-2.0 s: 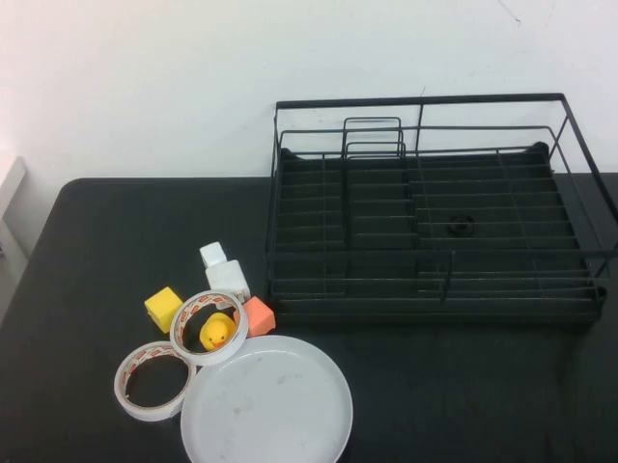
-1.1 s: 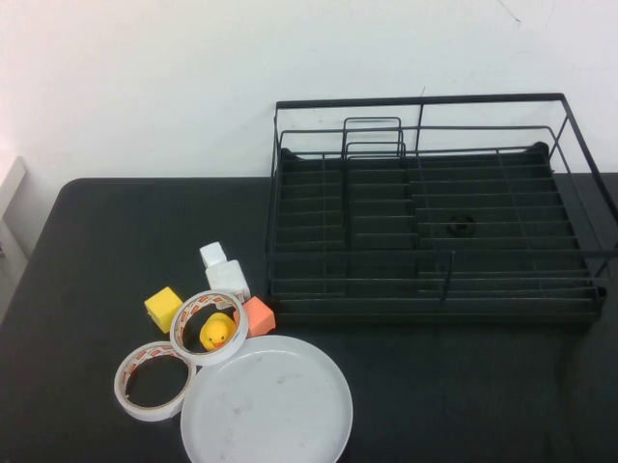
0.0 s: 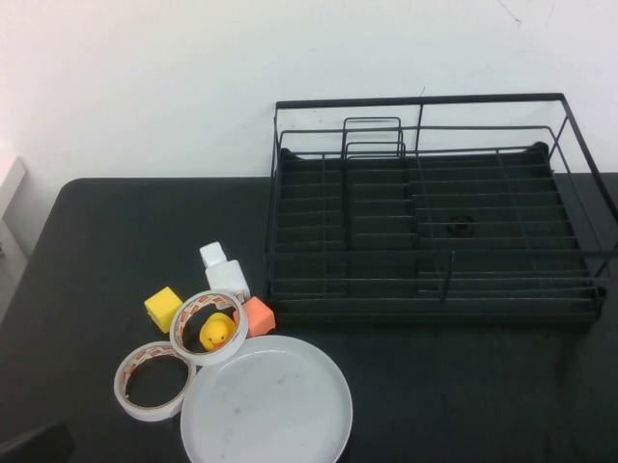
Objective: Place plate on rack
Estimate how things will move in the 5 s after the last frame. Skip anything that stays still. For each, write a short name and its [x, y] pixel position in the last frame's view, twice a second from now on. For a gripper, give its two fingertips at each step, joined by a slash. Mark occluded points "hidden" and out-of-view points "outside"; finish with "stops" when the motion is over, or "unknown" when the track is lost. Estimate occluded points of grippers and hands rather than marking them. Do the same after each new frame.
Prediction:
white round plate: [267, 409] [267, 409] [267, 409] [281, 432] [298, 450] [327, 449] [356, 448] [384, 435] [402, 372] [400, 302] [408, 286]
robot's left gripper: [64, 429]/[64, 429] [106, 386]/[125, 386] [173, 426]/[203, 430] [190, 442]/[218, 442] [198, 443]/[225, 441] [220, 429]/[224, 429] [270, 445]/[271, 445] [311, 428]/[311, 428] [323, 358]/[323, 358] [299, 260]/[299, 260] [302, 225]/[302, 225]

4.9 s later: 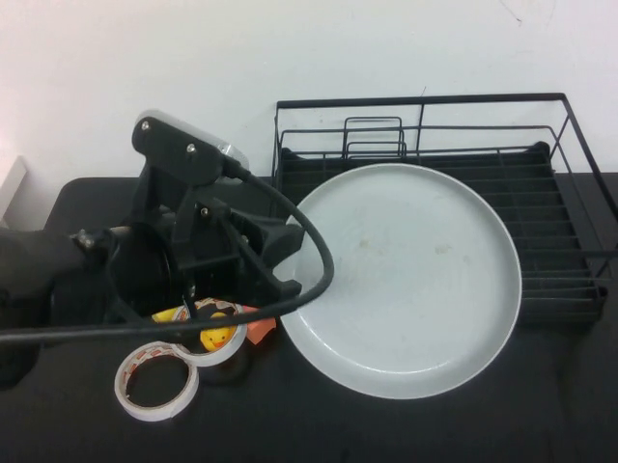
white round plate: [398, 281] [449, 307] [451, 316] [457, 234] [451, 152] [415, 100] [396, 130] [388, 138] [380, 176] stops
robot's left gripper: [300, 235]/[300, 235] [352, 235]/[352, 236] [356, 238]/[356, 238] [320, 220]/[327, 224] [127, 130]/[146, 132] [175, 297]/[176, 297] outside outside outside [244, 435]/[244, 435] [213, 410]/[213, 410]
robot's right gripper: outside [595, 222]/[613, 206] [495, 294]/[505, 252] [488, 246]/[493, 236] [499, 101]/[505, 88] [440, 49]/[442, 38] [421, 99]/[423, 90] [413, 107]/[416, 98] [412, 93]/[420, 74] outside outside

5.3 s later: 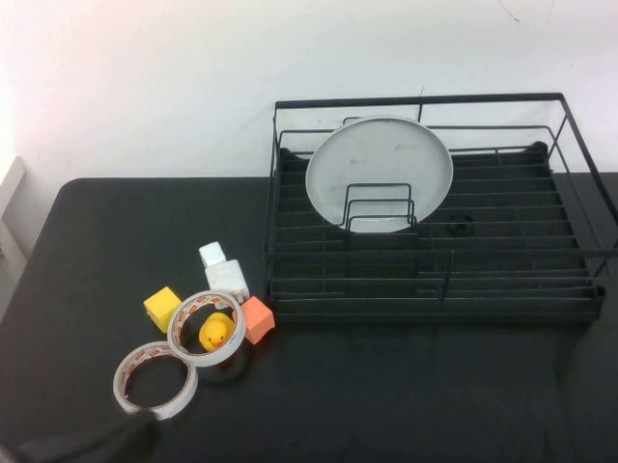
robot's left gripper: [157, 420]/[157, 420] [50, 385]/[50, 385] [50, 385]/[50, 385] [59, 395]/[59, 395] stops

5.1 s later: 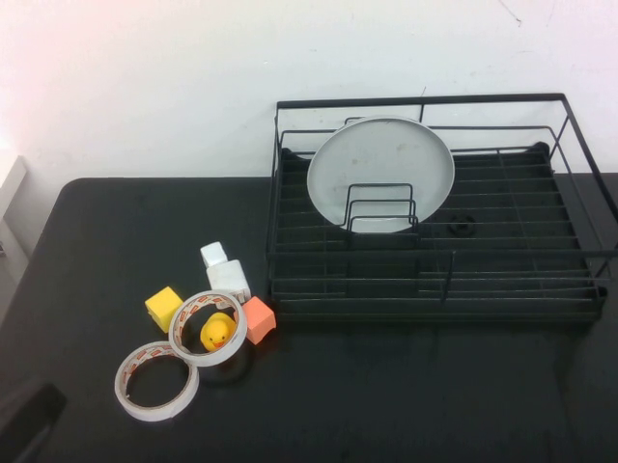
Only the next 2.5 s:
robot's left gripper: [53, 387]/[53, 387] [28, 454]/[28, 454] outside stops

